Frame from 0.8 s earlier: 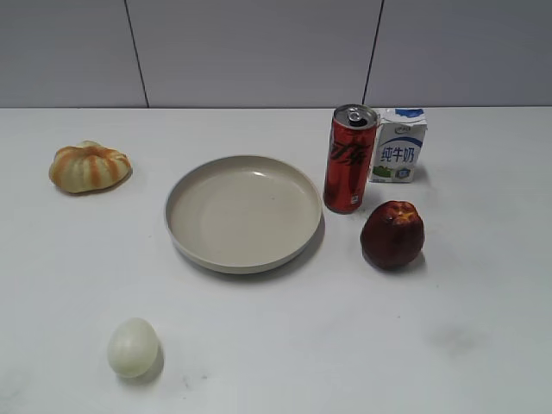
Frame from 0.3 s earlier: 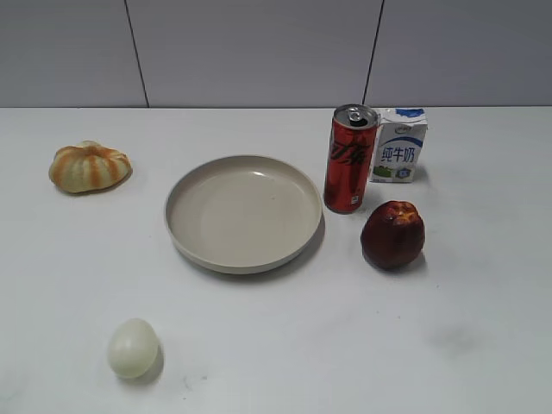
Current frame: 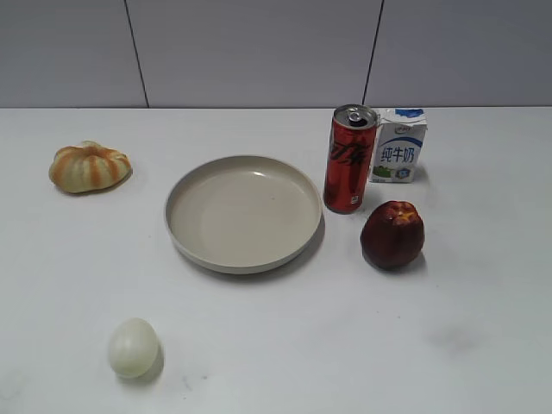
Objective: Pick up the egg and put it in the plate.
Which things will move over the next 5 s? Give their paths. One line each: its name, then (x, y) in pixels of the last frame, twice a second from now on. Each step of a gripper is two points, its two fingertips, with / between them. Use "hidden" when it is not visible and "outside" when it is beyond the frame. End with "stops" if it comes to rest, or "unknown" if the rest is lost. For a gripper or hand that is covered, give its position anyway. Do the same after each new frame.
white egg: (133, 348) (133, 348) (133, 348) (133, 348) (132, 348) (130, 349) (129, 350) (165, 268) (201, 185) (237, 208) (259, 220)
robot's right gripper: outside outside (542, 183)/outside (313, 231)/(364, 212) (116, 287)/(177, 261) (95, 336)/(156, 315) (98, 361)/(148, 344) (95, 298)/(143, 280) (174, 193)/(214, 183) (236, 201)/(268, 188) (220, 210)/(264, 193)

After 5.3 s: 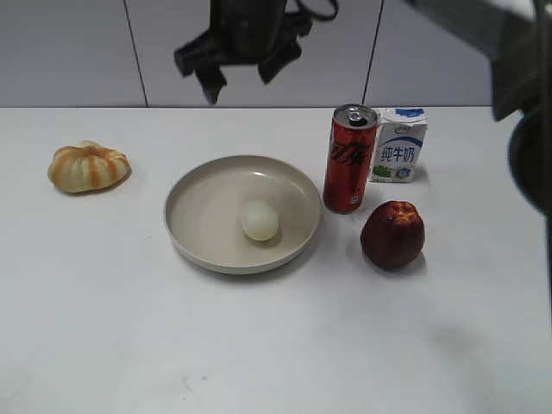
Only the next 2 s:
robot's right gripper: (218, 88)/(266, 72) outside outside outside outside

